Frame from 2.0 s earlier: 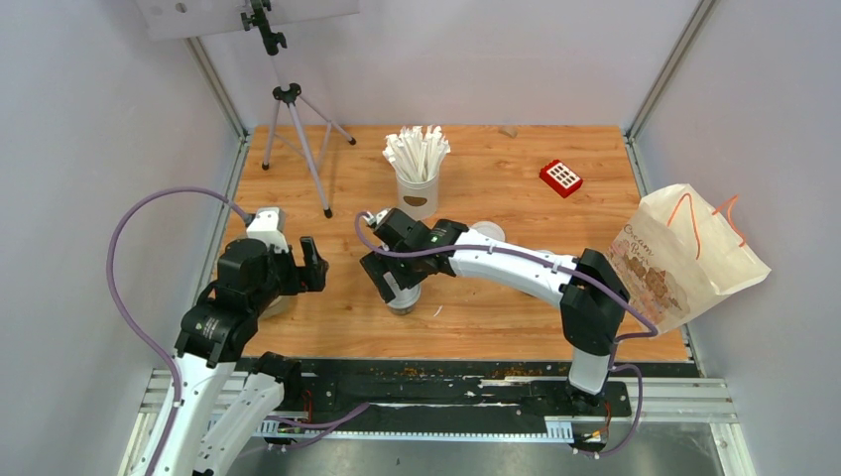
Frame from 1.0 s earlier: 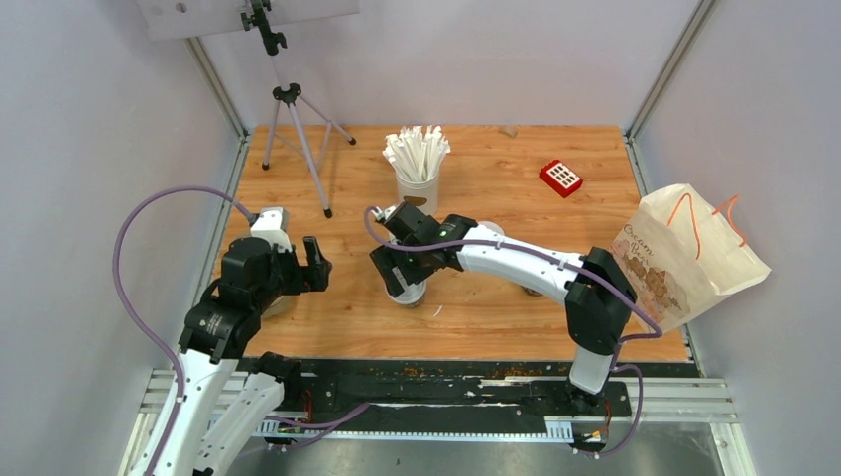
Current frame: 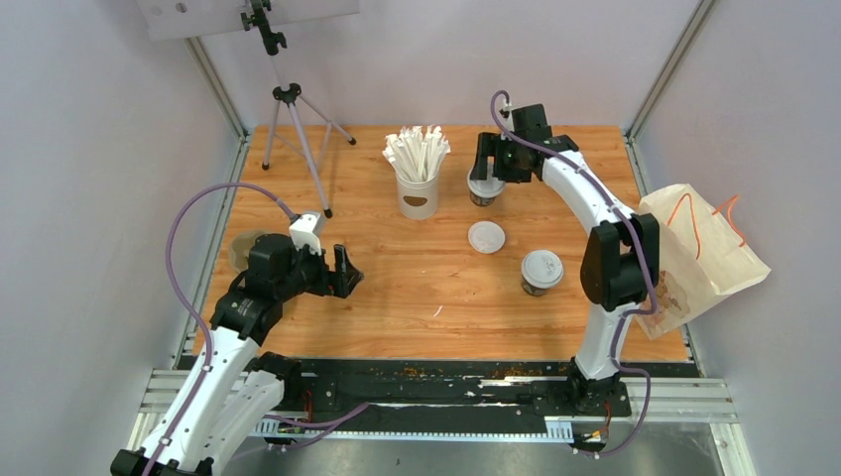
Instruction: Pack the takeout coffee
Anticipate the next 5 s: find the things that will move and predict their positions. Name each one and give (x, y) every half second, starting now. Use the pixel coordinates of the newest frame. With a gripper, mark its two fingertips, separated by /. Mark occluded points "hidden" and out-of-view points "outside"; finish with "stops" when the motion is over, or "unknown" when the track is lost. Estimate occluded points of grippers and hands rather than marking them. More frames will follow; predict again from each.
dark coffee cup with white lid: (485, 188) (495, 193) (501, 190) (502, 189) (498, 186) (490, 186) (487, 192) (482, 189) stops
robot's right gripper: (473, 177)/(502, 179) (478, 182)/(507, 186) (484, 177)/(510, 177) (487, 176)/(509, 171) (492, 182)/(502, 178) (489, 181)/(496, 179) (493, 189)/(499, 191) (494, 184)/(498, 187) (497, 181)/(503, 186) (499, 182)/(506, 188) (521, 142)/(536, 149)

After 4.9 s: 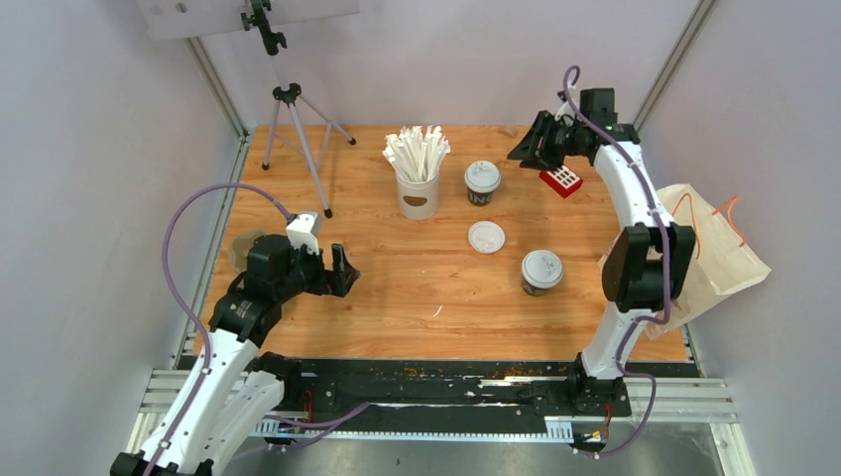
paper bag with orange handles: (681, 259) (681, 259) (681, 259) (680, 259) (678, 262) (662, 258) (682, 182) (545, 165) (473, 205) (418, 233) (408, 239)
robot's left gripper: (324, 266)/(357, 272) (325, 265)/(357, 272) (329, 264)/(360, 272) (333, 267)/(363, 275) (334, 269)/(364, 276) (333, 268)/(364, 275) (328, 265)/(359, 271) (300, 232)/(337, 228) (257, 211)/(300, 201) (267, 235)/(310, 226) (276, 241)/(318, 235)
robot's right gripper: (510, 157)/(521, 163) (592, 135)/(638, 137) (649, 193)/(709, 196) (639, 216)/(694, 219) (638, 228)/(661, 228) (670, 207)/(672, 207) (673, 134)/(676, 134) (547, 129)/(549, 128) (435, 197)/(435, 196) (391, 233)/(391, 231) (375, 256)/(374, 247)

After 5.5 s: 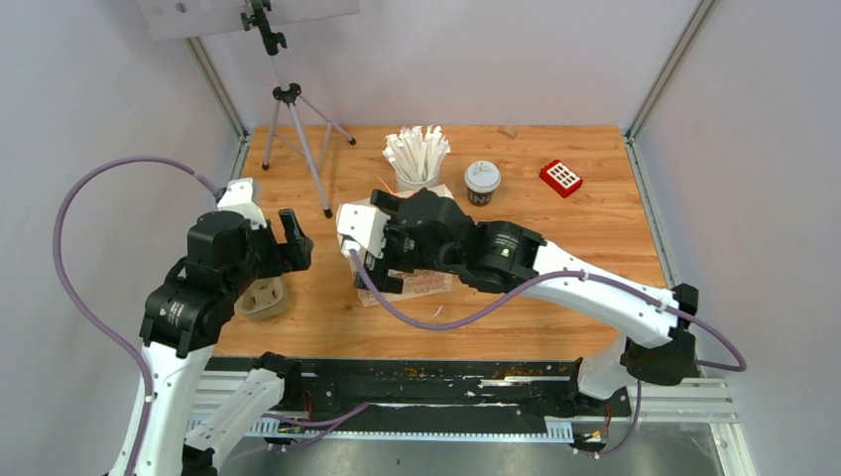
brown pulp cup carrier: (260, 274) (260, 274) (260, 274) (260, 274) (260, 274) (259, 270) (253, 253) (252, 216) (273, 178) (311, 182) (334, 179)
robot's left gripper: (268, 247)/(310, 241) (240, 243)/(284, 228) (231, 270)/(266, 260) (237, 279)/(262, 271) (242, 273)/(262, 267) (249, 272)/(261, 268) (241, 256)/(253, 253) (244, 215)/(257, 212) (270, 176)/(283, 175) (308, 183)/(319, 186) (329, 180)/(339, 186)
robot's right gripper: (367, 270)/(378, 218) (393, 280)/(418, 231) (419, 292)/(442, 243) (438, 295)/(461, 244) (442, 295)/(465, 244) (441, 294)/(464, 243) (438, 294)/(462, 244) (436, 290)/(464, 247) (421, 254)/(459, 233) (405, 267)/(427, 218) (393, 243)/(398, 204)

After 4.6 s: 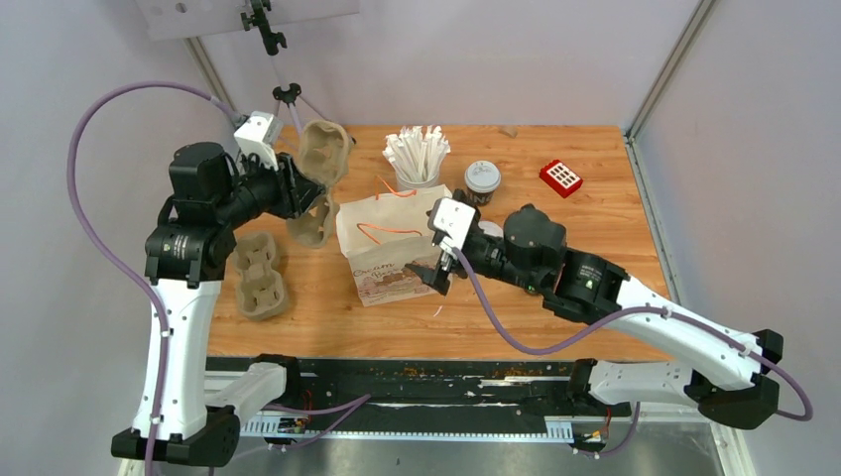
paper bag with orange handles: (398, 245) (398, 245) (398, 245) (403, 259) (406, 265) (405, 264) (401, 261) (397, 261) (391, 262) (384, 261) (382, 258)
brown pulp cup carrier: (317, 184) (336, 180) (348, 187) (364, 189) (387, 204) (395, 221) (395, 233) (392, 240) (387, 244) (384, 250) (384, 252)
robot's left gripper: (312, 183)/(323, 186) (331, 181)/(340, 188) (342, 187)/(350, 196) (358, 188)/(364, 198) (380, 203)/(383, 213) (394, 215)/(397, 225) (393, 227)/(396, 237) (388, 241)/(392, 251) (383, 244)/(388, 254) (378, 250)/(384, 258) (376, 248)/(386, 258)
robot's right gripper: (406, 263)/(426, 214) (391, 244)/(395, 207) (382, 240)/(382, 229) (391, 247)/(390, 246) (400, 265)/(399, 263) (403, 273)/(402, 271) stops

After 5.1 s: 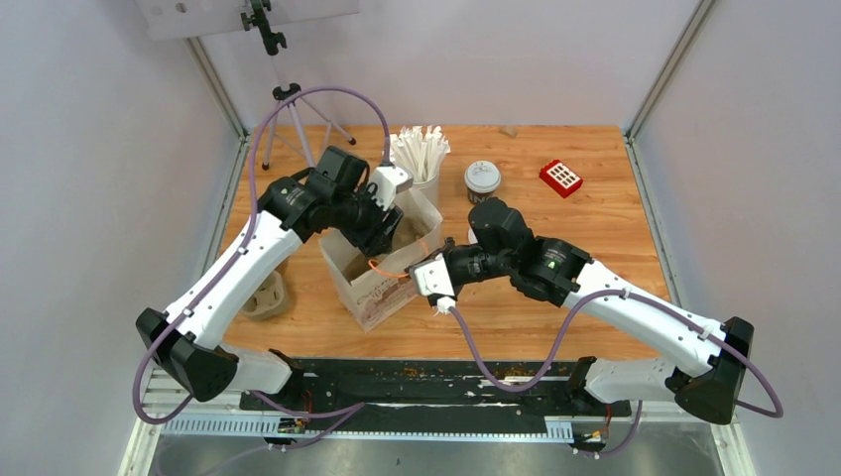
paper bag with orange handles: (382, 258) (384, 255) (385, 254) (385, 254) (385, 254) (386, 254) (387, 255) (388, 256) (389, 257) (397, 260) (406, 267)
robot's left gripper: (376, 234)/(391, 250) (371, 222)/(393, 244) (348, 199)/(383, 222) (293, 229)/(336, 233) (299, 259)/(337, 258) (324, 274)/(354, 268) (329, 255)/(352, 252) (325, 251)/(348, 249) (310, 254)/(336, 251) (327, 258)/(339, 257) (351, 244)/(351, 244)
robot's right gripper: (405, 274)/(404, 272) (403, 270)/(402, 267) (401, 274)/(399, 245) (417, 252)/(430, 217) (442, 191)/(466, 176) (424, 196)/(428, 193) (439, 208)/(440, 207) (436, 216)/(448, 211) (428, 215)/(432, 213) (443, 224)/(444, 224) (447, 241)/(457, 239)

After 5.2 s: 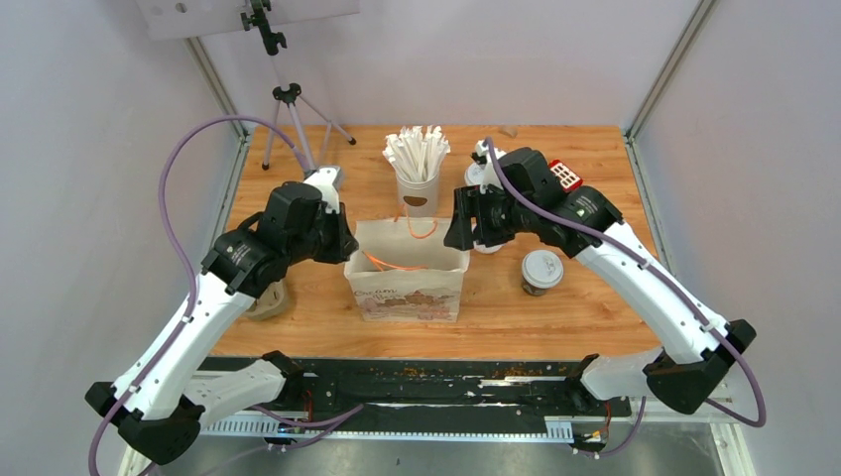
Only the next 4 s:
robot's left gripper: (357, 244)/(357, 244) (346, 226)/(374, 232) (308, 225)/(351, 231) (297, 243)/(340, 249) (301, 243)/(344, 249) (304, 246)/(345, 254) (312, 247)/(350, 255) (317, 244)/(354, 252) (319, 243)/(357, 251)
robot's right gripper: (446, 241)/(471, 236) (482, 228)/(525, 215) (524, 249)/(566, 244) (526, 263)/(566, 260) (526, 260)/(566, 256) (524, 267)/(562, 264) stops

